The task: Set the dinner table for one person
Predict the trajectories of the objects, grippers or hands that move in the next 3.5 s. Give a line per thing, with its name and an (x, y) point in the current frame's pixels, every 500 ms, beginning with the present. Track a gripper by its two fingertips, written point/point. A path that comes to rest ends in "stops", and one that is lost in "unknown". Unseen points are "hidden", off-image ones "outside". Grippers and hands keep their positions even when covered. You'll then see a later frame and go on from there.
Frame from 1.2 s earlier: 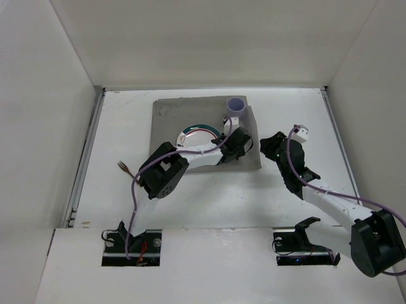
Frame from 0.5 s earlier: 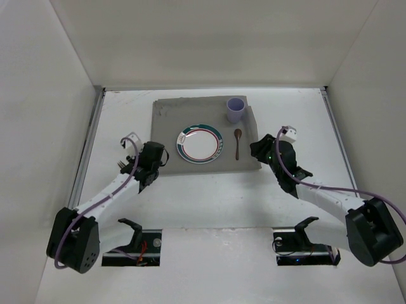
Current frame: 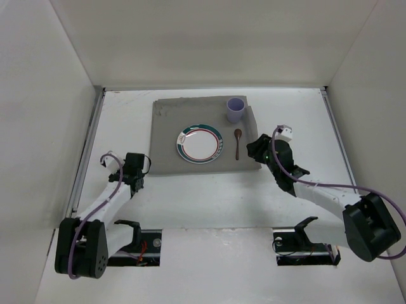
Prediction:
robot's left gripper: (128, 183)/(134, 176) (132, 180)/(134, 177) (157, 148)/(160, 147) (166, 148)/(169, 148) (166, 151)/(169, 151) (161, 152)/(169, 152) (134, 151)/(144, 145) (120, 178)/(127, 168)
robot's right gripper: (248, 145)/(255, 147) (245, 145)/(253, 147) (246, 142)/(254, 144) (247, 142)/(255, 145) (247, 142)/(255, 145) (247, 142)/(255, 145) (250, 142)/(257, 145) (268, 140)/(274, 144)

